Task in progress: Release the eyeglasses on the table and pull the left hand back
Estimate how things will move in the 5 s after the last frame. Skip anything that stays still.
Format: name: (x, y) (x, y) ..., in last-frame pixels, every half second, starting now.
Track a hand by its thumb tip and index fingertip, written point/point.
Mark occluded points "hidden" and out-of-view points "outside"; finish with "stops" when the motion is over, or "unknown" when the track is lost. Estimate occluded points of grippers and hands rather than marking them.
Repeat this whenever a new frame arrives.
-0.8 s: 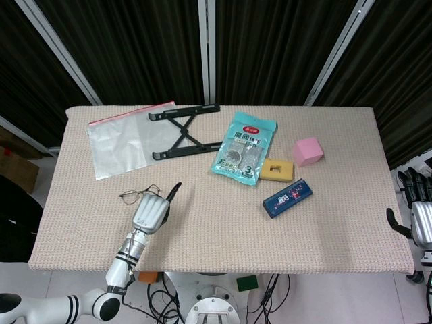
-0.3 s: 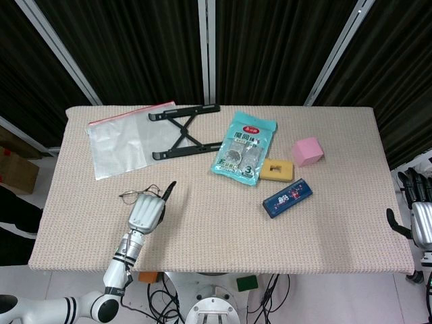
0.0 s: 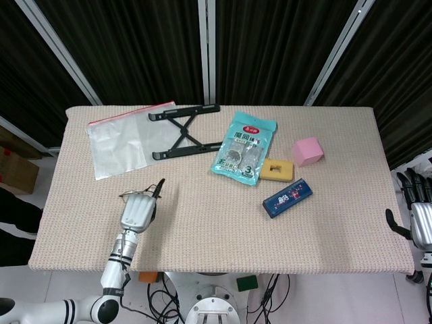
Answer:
left robot hand: (154, 202)/(163, 179) (132, 209)/(138, 186) (118, 213)/(123, 190) (118, 205)/(121, 182) (126, 211)/(132, 188) (124, 213)/(130, 191) (122, 212)/(127, 191) (126, 211)/(132, 189) (128, 212)/(134, 190) (124, 212)/(128, 188) (107, 206)/(104, 172)
right robot hand: (388, 210)/(398, 173) (383, 211)/(392, 174) (381, 211)/(389, 174) (385, 211)/(394, 173) (386, 211)/(395, 173) (384, 211)/(393, 174) (383, 211)/(392, 174) (383, 211)/(391, 174) (383, 211)/(392, 174) (385, 213)/(393, 176) (387, 219)/(396, 182)

